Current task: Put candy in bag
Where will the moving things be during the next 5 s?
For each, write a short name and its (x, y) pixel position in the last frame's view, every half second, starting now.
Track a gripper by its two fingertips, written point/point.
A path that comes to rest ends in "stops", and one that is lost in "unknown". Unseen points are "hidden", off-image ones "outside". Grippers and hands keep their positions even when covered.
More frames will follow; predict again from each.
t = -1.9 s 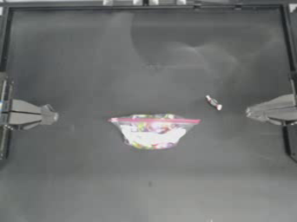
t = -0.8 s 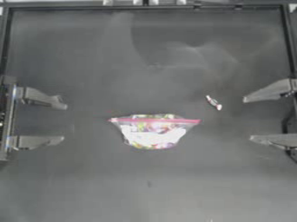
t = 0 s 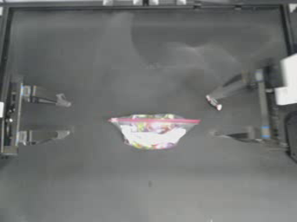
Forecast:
left gripper: (71, 105)/(70, 133) (71, 102)/(72, 129) (70, 100)/(72, 126) (69, 98)/(71, 124) stops
right gripper: (207, 97)/(210, 133) (178, 98)/(180, 133) (150, 99)/(151, 133) (129, 100)/(130, 132) (117, 104)/(118, 131) (112, 109)/(113, 131) (111, 113)/(112, 130) (112, 116)/(113, 128) (113, 118)/(114, 126) (113, 120)/(113, 123) (113, 120)/(113, 122)

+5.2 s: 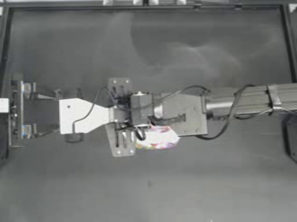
left gripper: (68, 99)/(70, 124) (69, 100)/(70, 125) (70, 100)/(72, 125) (78, 101)/(79, 126) (86, 103)/(87, 128) (98, 105)/(99, 130) (107, 107)/(108, 131) (112, 108)/(112, 131) (113, 111)/(113, 129) (115, 113)/(115, 126) (115, 117)/(115, 124)
right gripper: (113, 120)/(113, 122) (113, 120)/(113, 122) (113, 120)/(113, 122) (115, 119)/(115, 122) (117, 119)/(117, 121) (121, 119)/(122, 121) stops

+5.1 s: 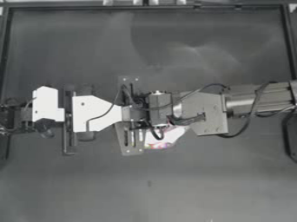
right gripper: (122, 119)/(123, 121) (122, 119)/(123, 121) (122, 119)/(123, 121) (124, 119)/(125, 122) (129, 120)/(129, 123) (139, 122)/(139, 124) (152, 122)/(152, 124) (168, 121)/(168, 123) (182, 120)/(182, 122) (194, 119)/(194, 122) (202, 118)/(202, 121)

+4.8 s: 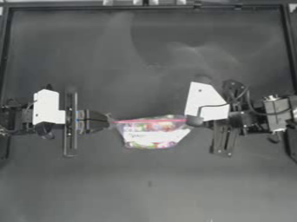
left gripper: (115, 121)/(115, 123) (115, 120)/(115, 122) (116, 120)/(116, 122) (119, 121)/(119, 123) (124, 122)/(124, 125) (127, 125)/(127, 127) (131, 127)/(131, 130) (135, 129)/(135, 132) (136, 130)/(136, 132) stops
right gripper: (201, 119)/(201, 121) (203, 118)/(203, 121) (206, 118)/(206, 120) (204, 120)/(204, 122) (199, 122)/(199, 125) (194, 125)/(194, 128) (190, 128)/(190, 130) (187, 131)/(187, 133) (187, 131)/(187, 133) (188, 130)/(188, 134) (191, 127)/(190, 134)

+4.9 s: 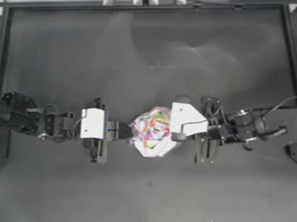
small wrapped candy: hidden hidden hidden hidden (214, 102) (214, 102) (214, 102) (213, 104) (212, 104) (216, 100) (211, 96)
right gripper: (189, 129)/(189, 135) (195, 119)/(192, 132) (202, 109)/(195, 129) (208, 100)/(199, 124) (215, 92)/(204, 112) (217, 92)/(207, 108) (215, 97)/(209, 107) (213, 101)/(210, 107) (213, 103)/(211, 106) (216, 99)/(214, 102) (211, 94)/(209, 98)

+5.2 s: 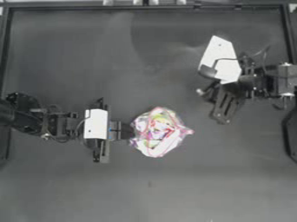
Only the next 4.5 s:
small wrapped candy: (207, 95) hidden hidden hidden hidden hidden hidden hidden hidden (159, 131)
right gripper: (206, 93)/(204, 96) (177, 109)/(176, 112) (160, 121)/(159, 125) (155, 126)/(155, 130) (156, 127)/(155, 131) (156, 126)/(155, 131) (155, 122)/(153, 133) (156, 116)/(152, 136) (166, 113)/(162, 136) (177, 110)/(172, 137)

